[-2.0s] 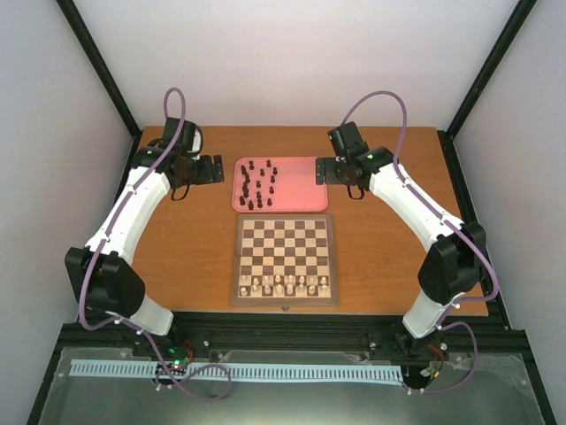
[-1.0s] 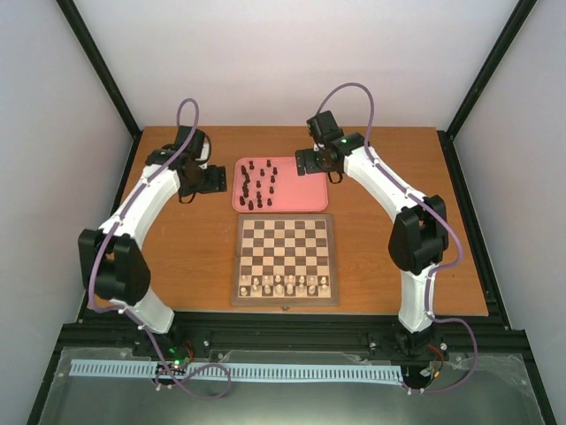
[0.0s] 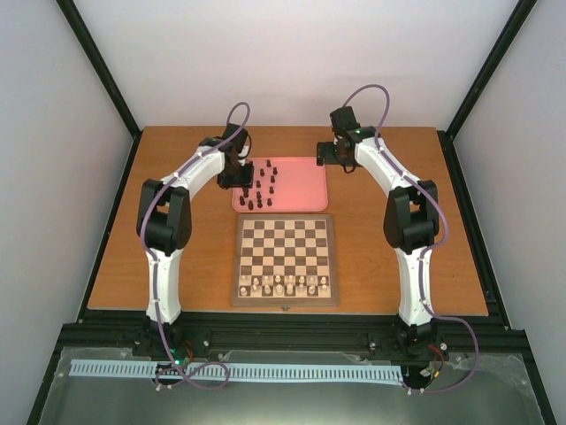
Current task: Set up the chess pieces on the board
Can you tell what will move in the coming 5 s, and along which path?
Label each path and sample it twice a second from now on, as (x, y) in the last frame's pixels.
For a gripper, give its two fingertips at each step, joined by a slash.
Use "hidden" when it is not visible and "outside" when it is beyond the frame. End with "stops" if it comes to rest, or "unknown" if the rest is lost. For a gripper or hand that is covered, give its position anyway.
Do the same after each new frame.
dark chess king: (245, 186) (245, 186) hidden (245, 186) (245, 186) (245, 186) (244, 183) (244, 184) (243, 164) (253, 153) (270, 147)
dark chess queen: (246, 192) (246, 192) (246, 192) (246, 192) (246, 192) (246, 192) (246, 188) (246, 189) (244, 170) (257, 158) (281, 151)
robot's left gripper: (236, 185)/(250, 186) (238, 187)/(250, 188) (241, 190)/(252, 190) (241, 189)/(251, 189) (242, 188)/(249, 188) (244, 189)/(248, 189) (244, 185)/(248, 185) (244, 183)/(248, 183) (241, 161)/(245, 162) (249, 148)/(253, 147) (263, 141)/(265, 140)
robot's right gripper: (321, 159)/(349, 160) (323, 159)/(351, 160) (326, 158)/(354, 160) (327, 160)/(355, 162) (327, 160)/(355, 162) (327, 160)/(355, 162) (328, 159)/(356, 162) (329, 160)/(357, 162) (330, 162)/(358, 165) (326, 161)/(353, 165) (313, 156)/(330, 163)

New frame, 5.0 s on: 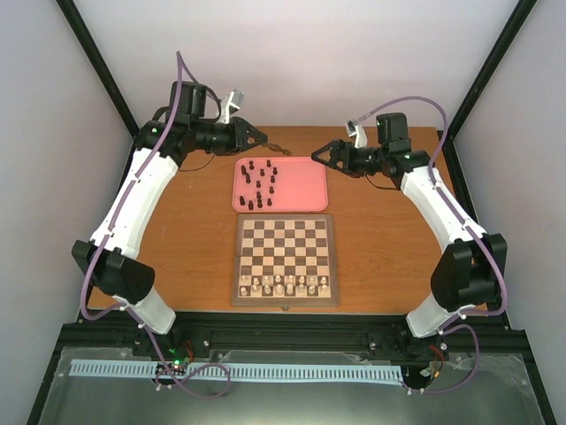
dark chess king: (272, 146) (279, 139) (279, 136) (279, 135) (279, 135) (278, 136) (278, 136) (265, 146) (241, 179) (229, 195) (228, 196)
dark chess queen: (283, 151) (295, 143) (295, 140) (295, 139) (295, 139) (295, 139) (295, 138) (298, 152) hidden hidden hidden
robot's left gripper: (264, 141)/(267, 140) (271, 133)/(272, 132) (269, 131)/(270, 130) (269, 129)/(271, 128) (269, 129)/(271, 128) (269, 130)/(271, 128) (269, 130)/(270, 128) (260, 141)/(263, 140) (237, 175)/(240, 174) (225, 191)/(229, 190) (224, 190)/(228, 190)
robot's right gripper: (313, 156)/(329, 164) (320, 141)/(326, 145) (320, 136)/(322, 141) (302, 137)/(304, 143) (298, 133)/(300, 137) (292, 135)/(293, 138) (291, 139)/(292, 140) (296, 152)/(297, 152) (293, 213)/(295, 213) (291, 228)/(293, 227) (294, 222)/(296, 222)

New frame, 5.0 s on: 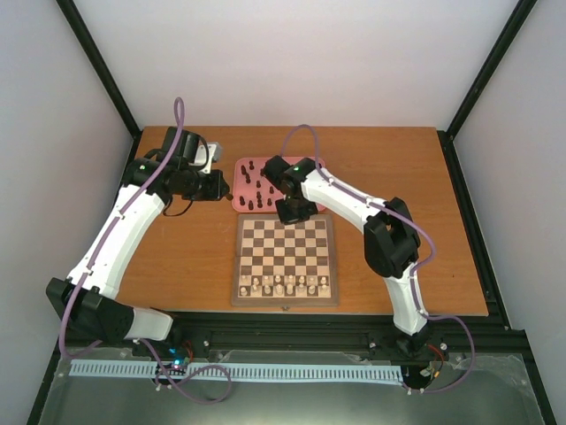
dark chess king: (228, 196) (228, 196) (228, 196) (230, 196) (230, 197) (230, 197) (230, 197) (230, 197) (230, 197) (232, 198) (244, 206)
robot's left gripper: (224, 190)/(228, 190) (225, 190)/(229, 190) (225, 191)/(229, 190) (225, 191)/(230, 191) (226, 191)/(230, 191) (226, 191)/(230, 191) (226, 191)/(230, 191) (226, 191)/(230, 191) (226, 191)/(230, 191) (227, 192)/(231, 192) (243, 202)/(246, 202)
robot's right gripper: (295, 221)/(296, 221) (292, 223)/(294, 223) (291, 226)/(292, 225) (289, 223)/(290, 223) (291, 223)/(292, 223) (290, 223)/(292, 223) (290, 224)/(292, 223) (289, 224)/(292, 223) (287, 225)/(294, 223) (278, 217)/(290, 213) (314, 183)/(330, 182)

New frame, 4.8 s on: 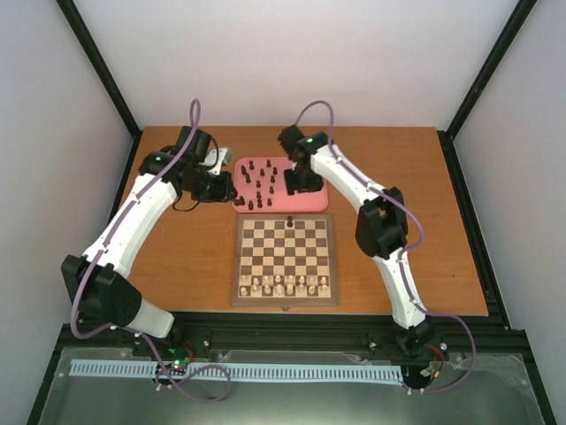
dark chess king: (235, 201) (262, 215) (275, 216) (280, 219) stops
robot's left gripper: (233, 196)/(236, 195) (261, 210)/(265, 211) (273, 206)/(276, 207) (279, 213)/(282, 214) (277, 214)/(281, 215) (277, 216)/(281, 217) (278, 218)/(282, 219) (276, 218)/(284, 220) (272, 217)/(286, 222) (270, 208)/(286, 213) (245, 166)/(278, 171)
robot's right gripper: (293, 194)/(308, 192) (332, 188)/(348, 188) (343, 183)/(359, 184) (345, 186)/(361, 187) (344, 186)/(360, 187) (344, 186)/(360, 187) (344, 186)/(360, 187) (344, 186)/(360, 187) (344, 187)/(360, 188) (344, 184)/(360, 185) (343, 177)/(360, 178)

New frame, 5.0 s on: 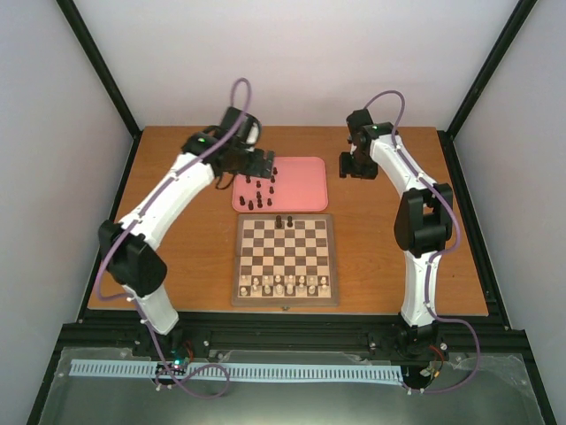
dark chess bishop: (242, 201) (242, 201) (242, 201) (242, 201) (242, 201) (242, 201) (242, 201) (242, 200) (239, 190) (251, 211) (260, 217)
robot's left gripper: (239, 162)/(271, 167) (194, 167)/(226, 164) (200, 197)/(226, 193) (230, 187)/(249, 185) (235, 193)/(253, 191) (237, 197)/(250, 196) (238, 202)/(247, 201) (240, 203)/(243, 203) (238, 191)/(240, 191) (250, 213)/(253, 213) (260, 219)/(263, 220)
robot's right gripper: (343, 176)/(360, 177) (319, 160)/(339, 160) (297, 170)/(316, 168) (306, 168)/(326, 166) (311, 169)/(331, 167) (313, 171)/(333, 170) (314, 171)/(334, 170) (314, 172)/(334, 170) (315, 172)/(334, 171) (316, 175)/(336, 174) (317, 178)/(337, 177)

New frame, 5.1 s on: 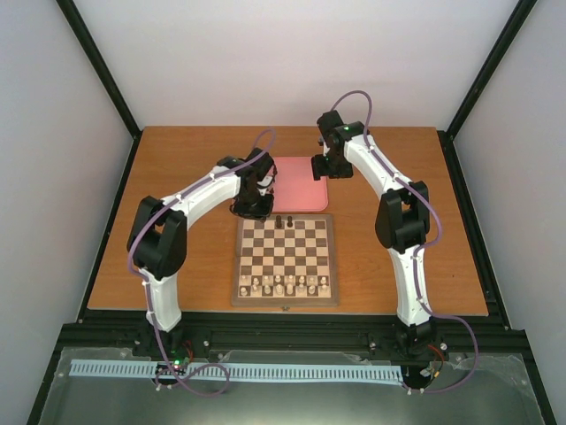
robot's left gripper: (261, 219)/(265, 219) (264, 221)/(267, 222) (265, 220)/(268, 221) (266, 224)/(270, 224) (266, 224)/(272, 224) (265, 224)/(273, 224) (264, 223)/(274, 224) (261, 216)/(272, 217) (250, 176)/(264, 177) (244, 177)/(257, 177) (244, 175)/(256, 174)

